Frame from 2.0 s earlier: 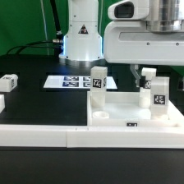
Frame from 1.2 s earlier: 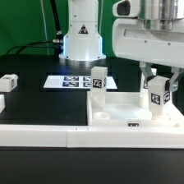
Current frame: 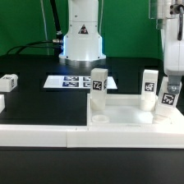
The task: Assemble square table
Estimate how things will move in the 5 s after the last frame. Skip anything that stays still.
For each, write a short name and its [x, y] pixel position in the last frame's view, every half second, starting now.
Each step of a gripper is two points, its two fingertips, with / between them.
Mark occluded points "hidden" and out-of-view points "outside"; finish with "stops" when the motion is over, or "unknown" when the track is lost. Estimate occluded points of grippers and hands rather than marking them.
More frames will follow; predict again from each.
white table leg: [168, 98] [168, 99] [168, 99] [168, 99] [168, 99] [169, 100] [165, 100] [162, 99] [163, 100] [165, 100] [166, 100]
gripper: [173, 88]/[174, 92] [161, 79]/[180, 90] [154, 81]/outside [152, 89]/outside [162, 90]/[177, 94] [165, 92]/[175, 97] [171, 93]/[172, 98] [169, 91]/[176, 100] [159, 91]/outside [147, 95]/[182, 101] [151, 98]/[173, 100]

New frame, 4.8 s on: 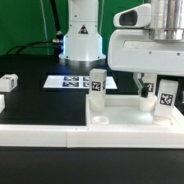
gripper: [146, 97]/[179, 101] [155, 98]/[170, 100] [154, 100]/[163, 104] [162, 99]/[162, 104] [161, 93]/[176, 102] [155, 94]/[181, 102] [149, 99]/outside [155, 99]/[171, 101] [156, 97]/[161, 103] [158, 95]/[165, 103] [150, 96]/[178, 103]

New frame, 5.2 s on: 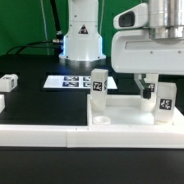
white table leg: [165, 103] [166, 103] [167, 103] [168, 104] [169, 103] [169, 103] [169, 103] [168, 104] [167, 104] [167, 105] [166, 105]
gripper: [149, 98]/outside [156, 99]/[182, 100] [157, 97]/[171, 101] [160, 96]/[162, 103] [159, 95]/[164, 105] [151, 96]/[174, 107] [157, 97]/outside [161, 98]/[180, 101] [160, 96]/[172, 101] [163, 97]/[165, 102] [155, 100]/[175, 109]

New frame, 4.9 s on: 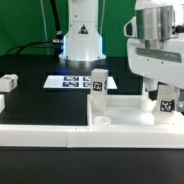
white table leg: [166, 105] [166, 105] [165, 105] [165, 105] [167, 105] [166, 105] [166, 105] [166, 105] [165, 105] [163, 105] [160, 105]
white square tabletop with legs: [135, 113] [135, 113] [135, 113] [135, 113] [136, 110] [135, 112] [135, 113] [135, 113] [134, 113] [133, 112] [131, 112]
gripper: [157, 100]/[174, 108] [150, 100]/[181, 106] [148, 99]/outside [157, 99]/[175, 101] [164, 97]/[170, 104] [161, 98]/[174, 107] [150, 99]/[181, 108] [142, 98]/[180, 99] [152, 98]/[168, 100] [153, 99]/[166, 104] [159, 96]/[160, 102]

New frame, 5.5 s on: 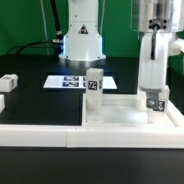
gripper: [154, 93]/[152, 104] [152, 95]/[173, 107] [151, 95]/[174, 106] [153, 83]/[176, 93] [153, 84]/[176, 93] [138, 73]/[162, 79] [100, 57]/[129, 58] [97, 57]/[131, 58] [39, 60]/[70, 58] [25, 61]/[55, 58] [11, 69]/[39, 66]

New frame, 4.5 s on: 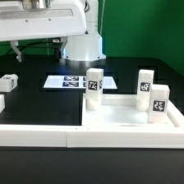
white table leg: [8, 83] [8, 83] [8, 83] [8, 83] [8, 83] [8, 83] [8, 83] [8, 83] [10, 83] [10, 83] [8, 70]
gripper: [25, 61]/[55, 58] [11, 69]/[39, 66] [5, 72]/[32, 69] outside/[14, 80] outside/[22, 77] [4, 72]/[28, 72] outside/[18, 76] outside/[22, 82] [4, 81]/[16, 82] [4, 81]/[15, 81] [3, 70]/[14, 70]

